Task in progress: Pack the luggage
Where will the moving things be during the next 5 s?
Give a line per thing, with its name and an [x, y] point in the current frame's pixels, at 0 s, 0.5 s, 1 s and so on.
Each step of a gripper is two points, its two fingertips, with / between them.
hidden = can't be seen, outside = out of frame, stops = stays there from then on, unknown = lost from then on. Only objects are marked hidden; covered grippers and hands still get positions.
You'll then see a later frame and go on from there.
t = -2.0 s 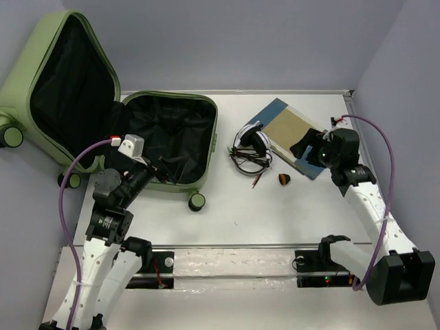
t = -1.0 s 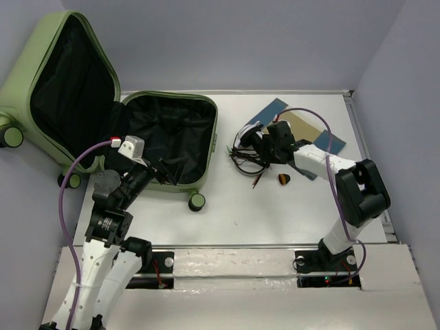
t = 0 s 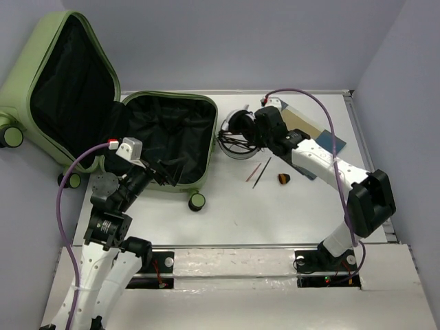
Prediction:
black and white headphones: [239, 133] [164, 145] [164, 152] stops
small orange and black brush: [284, 179] [284, 179] [284, 179] hidden hidden hidden [201, 143] [195, 144] stops
robot's right gripper: [256, 137]/[260, 137] [179, 131]/[198, 126] [271, 167]/[290, 169] [273, 179]/[289, 181] [276, 175]/[285, 176] [228, 138]/[237, 138] [241, 152]/[248, 152] [264, 174]/[269, 174] [262, 168]/[272, 169] [257, 167]/[263, 168] [257, 168]/[262, 169]

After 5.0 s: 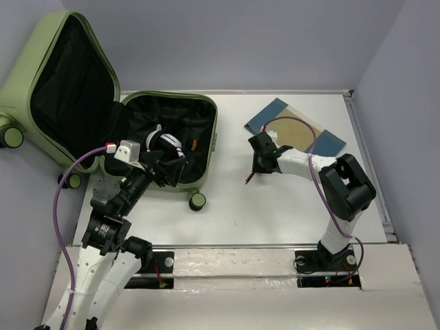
thin black makeup brush: [256, 170] [256, 170] [257, 170] [256, 170] [256, 170] [256, 170] [257, 170] [272, 179] [235, 149] hidden hidden
robot's right gripper: [257, 168]/[262, 169] [257, 168]/[262, 169] [260, 169]/[263, 169] [261, 166]/[269, 167] [259, 157]/[267, 158] [263, 155]/[269, 157] [267, 157]/[268, 157] [278, 165]/[278, 165] [240, 128]/[240, 128] [205, 127]/[217, 127] [249, 168]/[263, 168]

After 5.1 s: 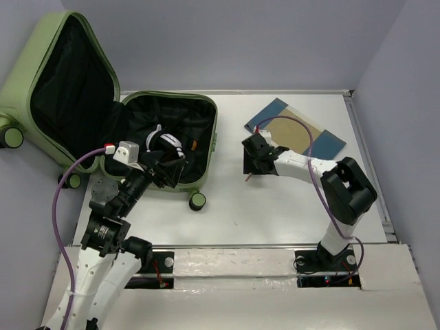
thin pink stick: [252, 172] [255, 173] [245, 162] [187, 116] [152, 126] [152, 125] [152, 125] [152, 125] [152, 125] [147, 126] [140, 127]
long dark pencil: hidden hidden hidden [288, 163] [288, 163] [287, 163] [286, 165] [271, 160] [237, 146] [207, 135] [194, 135]
robot's right gripper: [249, 169]/[263, 169] [255, 171]/[258, 171] [256, 167]/[256, 167] [189, 110]/[202, 108] [289, 150]/[294, 150] [290, 164]/[296, 165] [288, 167]/[292, 167] [282, 168]/[282, 168] [252, 162]/[252, 162] [200, 126]/[210, 125] [261, 124]/[272, 125]

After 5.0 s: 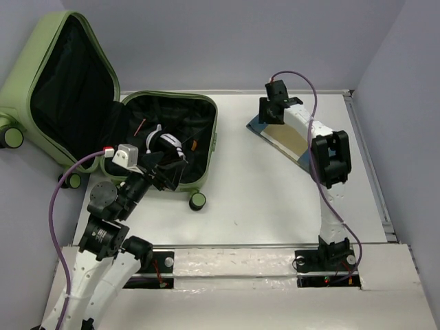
blue and tan folded cloth: [297, 137] [294, 144] [289, 158] [289, 158] [286, 158] [279, 160] [284, 166] [286, 164] [283, 156] [241, 139] [169, 121]
robot's left gripper: [164, 152]/[185, 160] [165, 151]/[186, 159] [187, 152]/[204, 158] [213, 161]/[229, 168] [223, 159]/[245, 165] [238, 152]/[260, 158] [240, 151]/[260, 157] [245, 145]/[254, 148] [252, 150]/[252, 150] [244, 102]/[244, 102] [113, 107]/[138, 97]
robot's right gripper: [261, 123]/[272, 123] [265, 150]/[265, 150] [271, 149]/[286, 153] [329, 154]/[345, 166] [319, 156]/[325, 160] [327, 170]/[327, 170] [331, 174]/[331, 174] [327, 175]/[327, 175] [321, 171]/[321, 171] [290, 128]/[290, 128] [180, 112]/[193, 113]

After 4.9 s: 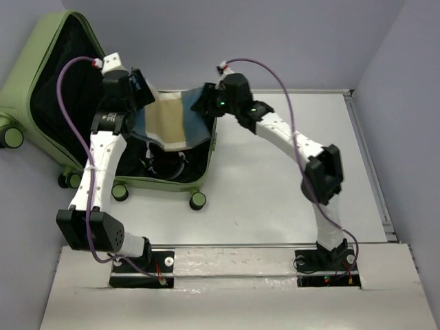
green hard-shell suitcase: [107, 114] [107, 114] [107, 114] [119, 116] [149, 121] [182, 142] [194, 147] [202, 148] [208, 147] [218, 145] [232, 139]
blue and tan folded cloth: [170, 118] [157, 137] [157, 138] [160, 137] [166, 136] hidden hidden hidden hidden hidden hidden
robot's left gripper: [126, 101]/[147, 93] [58, 154]/[84, 131] [45, 172]/[66, 151] [53, 142]/[53, 142] [122, 142]/[123, 142] [218, 141]/[252, 151] [151, 46]/[180, 39] [146, 81]/[163, 75] [165, 105]/[179, 100] [137, 149]/[153, 138] [171, 161]/[190, 157]
robot's right gripper: [192, 106]/[201, 107] [184, 129]/[199, 126] [197, 142]/[210, 135] [202, 157]/[213, 154] [212, 150]/[213, 150] [239, 156]/[240, 156] [264, 130]/[276, 130] [245, 210]/[245, 210] [240, 193]/[240, 193] [266, 144]/[266, 144] [235, 104]/[248, 100]

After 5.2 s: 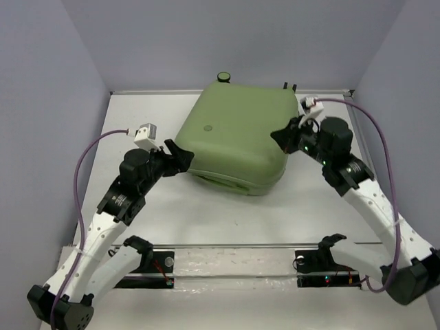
green hard-shell suitcase: [238, 136] [237, 136] [235, 135] [234, 135] [232, 133] [232, 133] [230, 132] [229, 131] stops
robot's left gripper: [176, 157]/[192, 154] [210, 186]/[216, 188] [215, 195]/[228, 198] [209, 192]/[224, 190] [210, 187]/[225, 186] [214, 188]/[228, 188] [216, 185]/[230, 184] [219, 177]/[234, 176] [228, 173]/[242, 173] [223, 169]/[237, 170] [218, 179]/[232, 179]
robot's right gripper: [269, 135]/[269, 135] [268, 149]/[268, 149] [267, 157]/[271, 155] [282, 173]/[284, 173] [269, 174]/[272, 174] [270, 175]/[275, 173] [266, 171]/[269, 169] [261, 177]/[261, 177] [241, 223]/[241, 223] [258, 190]/[264, 189] [264, 183]/[272, 180]

